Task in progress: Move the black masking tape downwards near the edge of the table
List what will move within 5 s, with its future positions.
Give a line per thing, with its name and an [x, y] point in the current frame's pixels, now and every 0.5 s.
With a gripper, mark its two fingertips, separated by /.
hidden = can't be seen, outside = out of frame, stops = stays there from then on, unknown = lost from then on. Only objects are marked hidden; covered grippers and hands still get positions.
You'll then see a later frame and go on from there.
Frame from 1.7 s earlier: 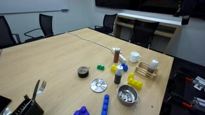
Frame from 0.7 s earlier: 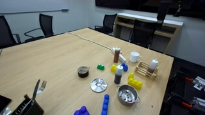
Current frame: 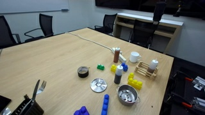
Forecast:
gripper: [155, 24]/[154, 29] [123, 32]/[120, 36] [106, 41]/[101, 45] [106, 40]/[101, 44] [103, 44]/[97, 48] [99, 49]/[92, 55] [99, 49]/[92, 54] [92, 53]/[84, 57] [88, 57]/[81, 61] [88, 62]/[81, 67] [89, 64]/[83, 70]

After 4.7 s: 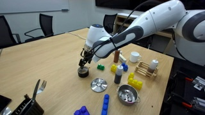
black masking tape roll: [83, 72] [83, 72] [82, 72] [81, 70] [78, 61] [76, 50] [79, 44] [82, 46] [87, 48] [93, 50] [94, 51]
gripper: [89, 63]/[82, 68] [90, 65]/[84, 70] [86, 66]/[83, 69] [85, 67]/[84, 67] [82, 60]/[82, 60] [81, 47]/[80, 47] [85, 43]/[84, 43] [88, 46]/[87, 46] [92, 47]/[91, 47] [101, 51]/[100, 51] [100, 51]/[99, 51]

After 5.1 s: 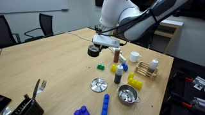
black masking tape roll: [94, 51] [96, 54] [99, 57] [103, 61] [109, 69] [111, 72] [118, 83] [127, 99] [134, 108] [139, 113] [141, 114]
gripper: [100, 51]/[99, 51] [100, 52]/[99, 51] [102, 51]/[101, 51] [111, 60]/[110, 60] [117, 69]/[116, 69] [117, 68]/[116, 68] [123, 77]/[122, 78] [133, 92]/[132, 93] [140, 105]/[140, 106] [145, 110]/[144, 111] [144, 111]/[144, 113]

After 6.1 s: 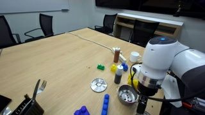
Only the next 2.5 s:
gripper: [141, 98]/[139, 112] [142, 85]/[137, 98] [143, 72]/[133, 79] [151, 67]/[137, 69] [161, 70]/[145, 68] [162, 70]/[146, 68]

